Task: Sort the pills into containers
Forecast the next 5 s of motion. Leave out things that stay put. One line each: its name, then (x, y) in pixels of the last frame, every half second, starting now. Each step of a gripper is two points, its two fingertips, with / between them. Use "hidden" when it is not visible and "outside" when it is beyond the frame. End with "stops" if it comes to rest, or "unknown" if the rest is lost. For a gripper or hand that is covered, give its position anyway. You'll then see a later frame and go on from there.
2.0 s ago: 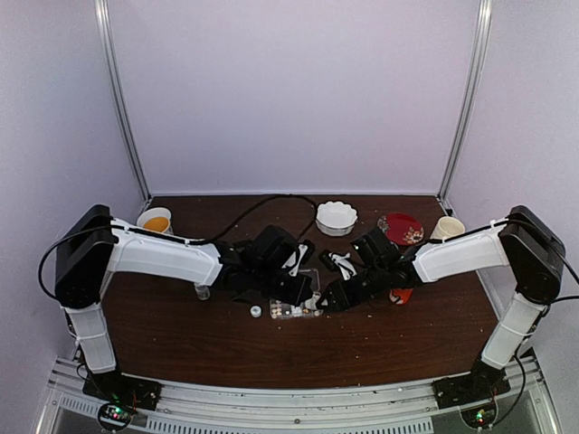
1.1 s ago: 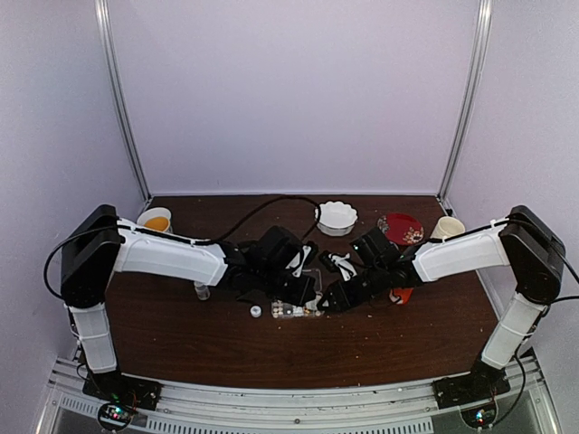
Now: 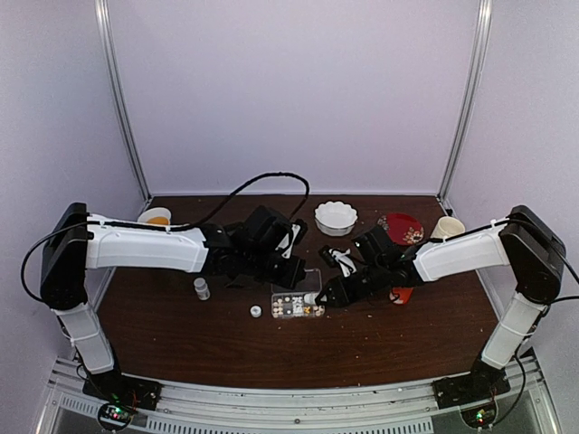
robot's left gripper: (302, 275)/(303, 275) (304, 278)/(304, 278) (307, 278)/(307, 278) (309, 273)/(309, 273) (319, 289)/(320, 289) (312, 279)/(312, 279) (320, 288)/(320, 288) (316, 283)/(316, 283) (320, 290)/(320, 290) (308, 277)/(308, 277) (317, 286)/(317, 286)

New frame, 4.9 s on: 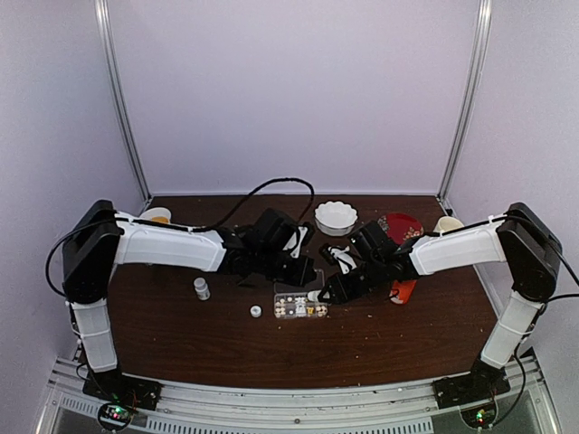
white pill bottle: (320, 296) (321, 296) (322, 294) (323, 292) (323, 292) (325, 291) (342, 261) (364, 223) (425, 169) (445, 157) (439, 193)
robot's left gripper: (315, 278)/(315, 278) (310, 284)/(311, 285) (307, 266)/(307, 266) (311, 295)/(312, 295) (287, 261)/(288, 261) (262, 277)/(266, 278) (251, 284)/(262, 288) (243, 290)/(258, 295) (241, 292)/(256, 297) stops
robot's right gripper: (320, 298)/(326, 297) (321, 298)/(327, 296) (321, 298)/(327, 296) (322, 296)/(328, 294) (322, 296)/(328, 294) (325, 296)/(330, 294) (331, 286)/(336, 284) (355, 242)/(358, 238) (437, 183)/(433, 171) (446, 166)/(443, 155) (447, 211)/(438, 194)

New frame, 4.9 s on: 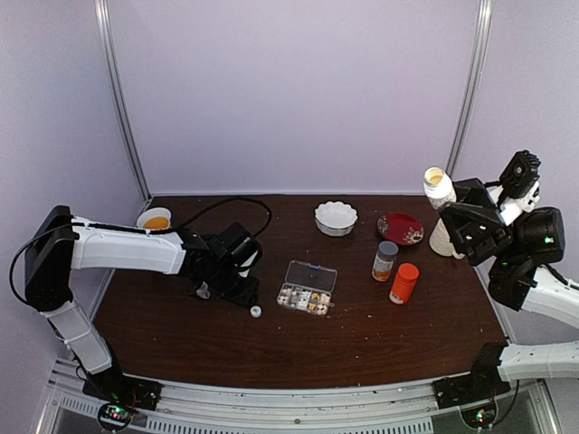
white pill bottle: (439, 188) (445, 226) (421, 247) (413, 248) (411, 246) (400, 247) (361, 249) (329, 241) (320, 232) (317, 235) (311, 235)
white bottle cap: (256, 311) (256, 311) hidden (256, 311) hidden hidden (282, 231) (290, 227) (296, 224) (295, 227) (292, 228)
robot's left gripper: (241, 295)/(256, 300) (241, 297)/(257, 303) (243, 305)/(261, 312) (249, 304)/(266, 311) (249, 307)/(261, 312) (251, 308)/(259, 311) (267, 246)/(274, 247) (293, 232)/(294, 230) (298, 225)/(297, 223) stops
robot's right gripper: (445, 204)/(436, 187) (459, 243)/(447, 225) (429, 260)/(419, 245) (419, 261)/(411, 246) (418, 259)/(409, 244) (413, 260)/(405, 245) (375, 265)/(372, 251) (328, 247)/(330, 233) (325, 244)/(327, 230) (328, 243)/(330, 228) (314, 244)/(317, 229)

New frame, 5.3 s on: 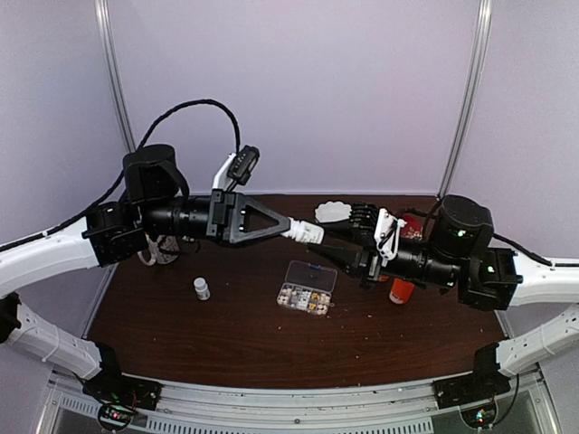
white pill bottle: (306, 232) (304, 230) (307, 220) (309, 225) (306, 229) (303, 233) (308, 235) (326, 234) (334, 221) (312, 220) (295, 219)
white bottle cap: (288, 227) (288, 225) (290, 215) (294, 218) (291, 223) (288, 228) (292, 231) (309, 229) (317, 217) (294, 217) (278, 216)
robot's left gripper: (289, 229)/(289, 227) (290, 229)/(291, 225) (292, 218)/(294, 216) (297, 218)/(297, 227) (300, 223)/(295, 239) (297, 218)/(292, 233) (302, 215)/(290, 242) (278, 174)/(279, 235) (250, 169)/(264, 195) (264, 206)/(264, 201) (267, 214)/(268, 207)
robot's right gripper: (309, 246)/(314, 230) (307, 244)/(313, 228) (308, 234)/(314, 218) (312, 237)/(313, 227) (317, 242)/(313, 236) (314, 236)/(310, 234) (308, 243)/(305, 242) (331, 237)/(330, 232) (342, 229)/(344, 215) (315, 235)/(319, 218) (296, 233)/(300, 216)

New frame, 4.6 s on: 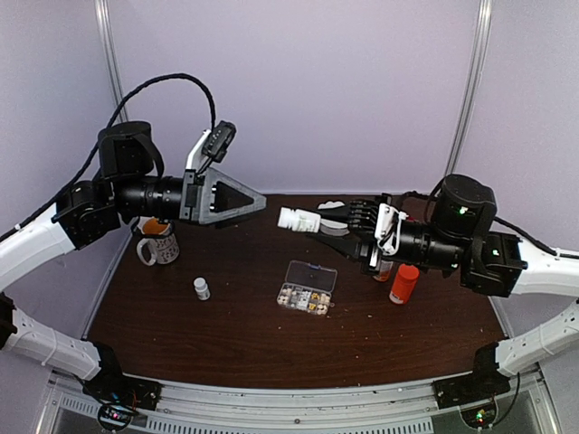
white pill bottle: (303, 221) (292, 219) (286, 217) (284, 215) (282, 213) (281, 229) (284, 240) (303, 233) (311, 225) (299, 218) (284, 219)
white bottle cap: (286, 218) (276, 215) (270, 213) (269, 212) (267, 210) (265, 225) (268, 237) (287, 230) (295, 223) (282, 216) (268, 216)
robot's left gripper: (265, 210)/(265, 203) (267, 216)/(269, 209) (269, 218)/(271, 214) (269, 222)/(270, 220) (269, 212)/(269, 216) (267, 217)/(263, 235) (271, 228)/(268, 241) (268, 204)/(261, 262) (236, 156)/(249, 197) (254, 202)/(259, 199) (261, 211)/(266, 206)
robot's right gripper: (307, 232)/(311, 215) (293, 229)/(298, 212) (290, 229)/(295, 213) (288, 232)/(292, 215) (286, 226)/(290, 211) (285, 238)/(286, 230) (289, 246)/(289, 244) (309, 241)/(309, 235) (321, 232)/(323, 218) (304, 229)/(308, 211) (287, 230)/(292, 213)

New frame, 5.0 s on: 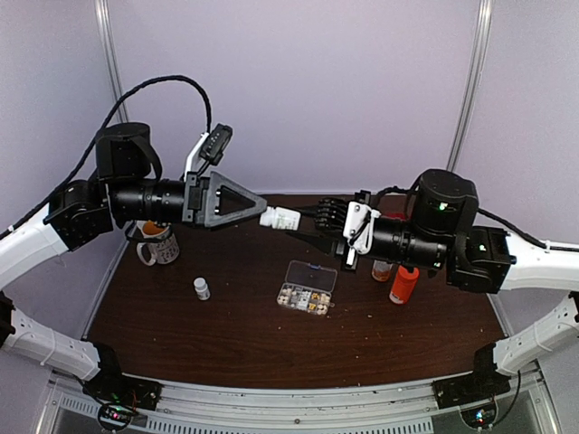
white pill bottle: (283, 219) (279, 220) (279, 218) (278, 221) (279, 231) (292, 227) (312, 212) (303, 215) (296, 217) (292, 214) (289, 212)
white bottle cap: (267, 216) (263, 217) (262, 216) (261, 216) (262, 229) (275, 224) (295, 208) (287, 212) (280, 214) (277, 211) (274, 209)
robot's left gripper: (262, 211)/(266, 206) (264, 217)/(267, 214) (265, 217)/(267, 216) (262, 212)/(261, 224) (264, 222)/(262, 240) (270, 215)/(264, 249) (263, 185)/(272, 247) (260, 184)/(271, 191) (273, 204)/(278, 202) (280, 220)/(285, 219) (278, 218)/(283, 217)
robot's right gripper: (287, 229)/(291, 212) (283, 230)/(287, 213) (283, 229)/(287, 212) (280, 232)/(283, 220) (286, 236)/(286, 229) (290, 236)/(290, 231) (327, 219)/(329, 208) (314, 224)/(319, 210) (297, 229)/(302, 214) (291, 224)/(297, 209) (292, 223)/(298, 208)

